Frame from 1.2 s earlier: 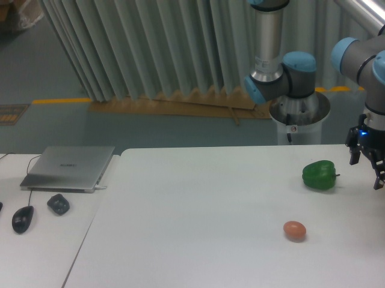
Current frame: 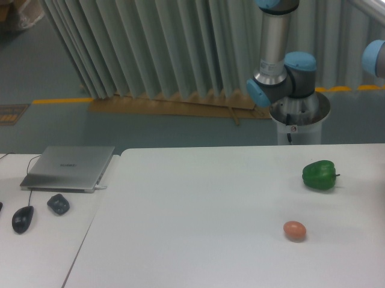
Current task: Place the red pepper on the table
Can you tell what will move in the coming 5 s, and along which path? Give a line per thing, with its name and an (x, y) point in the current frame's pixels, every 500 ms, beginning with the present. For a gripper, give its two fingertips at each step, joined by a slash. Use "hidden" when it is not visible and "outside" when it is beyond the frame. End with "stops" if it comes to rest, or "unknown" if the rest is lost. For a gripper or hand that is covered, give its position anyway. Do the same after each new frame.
red pepper: hidden hidden hidden hidden hidden hidden hidden hidden hidden (380, 196) (366, 202)
black gripper: outside outside outside outside outside outside outside outside outside (372, 186)/(384, 200) (358, 192)/(374, 206)

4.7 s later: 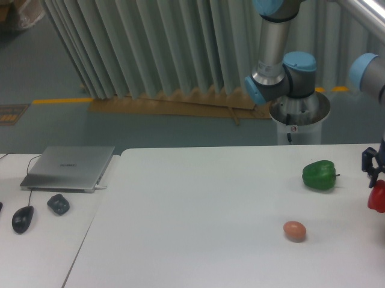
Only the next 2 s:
red pepper: (380, 196) (355, 206) (349, 224) (348, 232) (349, 232)
black gripper: (372, 186)/(384, 200) (346, 196)/(366, 211) (339, 214)/(360, 228) (337, 221)/(360, 237) (334, 219)/(365, 241)

